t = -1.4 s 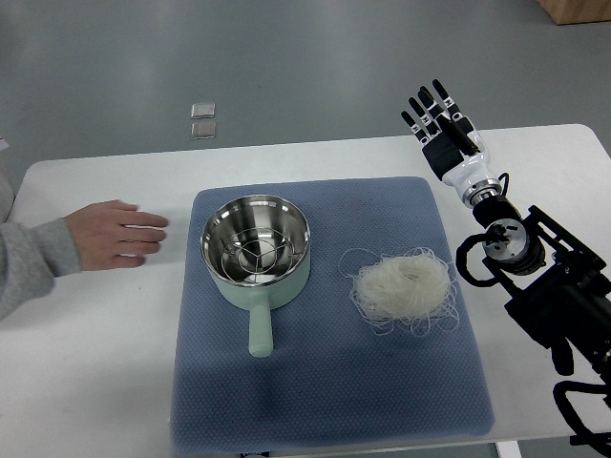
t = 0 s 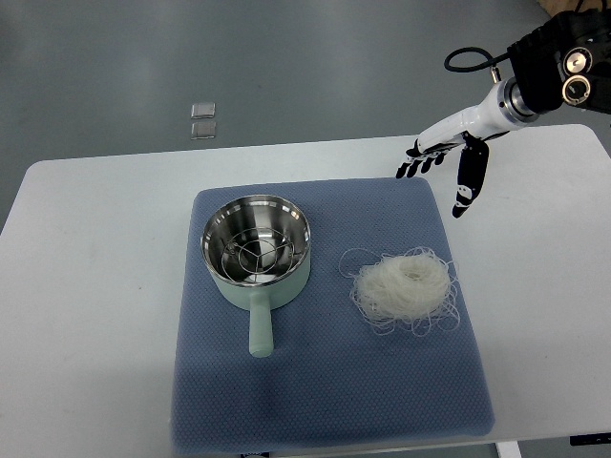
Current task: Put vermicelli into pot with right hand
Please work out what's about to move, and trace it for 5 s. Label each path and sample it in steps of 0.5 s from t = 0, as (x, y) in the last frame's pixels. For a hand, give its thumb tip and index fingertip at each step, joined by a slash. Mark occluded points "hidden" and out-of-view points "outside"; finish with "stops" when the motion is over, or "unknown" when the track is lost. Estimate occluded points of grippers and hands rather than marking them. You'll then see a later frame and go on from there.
white vermicelli bundle: (404, 289) (404, 289) (404, 289) (405, 289) (408, 278) (428, 126) (333, 113) (261, 161) (221, 207) (255, 231) (262, 240)
right black-and-white robot hand: (456, 215)/(399, 177) (442, 254)/(388, 214) (428, 293)/(377, 251) (419, 293)/(384, 253) (413, 280)/(392, 241) (436, 126)/(411, 71) (340, 113)/(310, 56) (266, 159)/(235, 109) (224, 205)/(195, 161) (260, 231)/(235, 193) (268, 230)/(224, 192)

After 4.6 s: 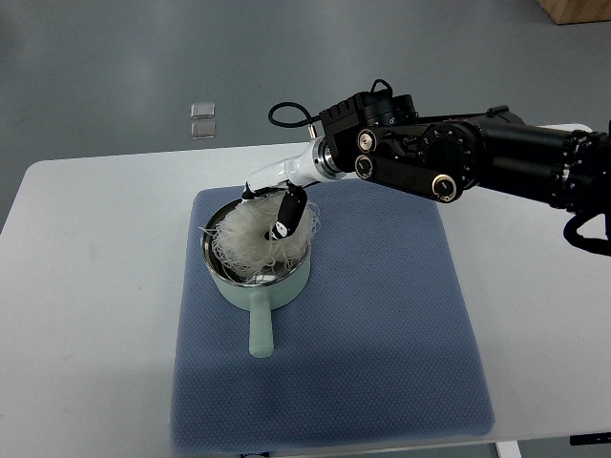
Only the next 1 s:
right black-and-white robot hand: (268, 236)/(243, 198) (267, 228)/(219, 191) (311, 60)/(300, 12)

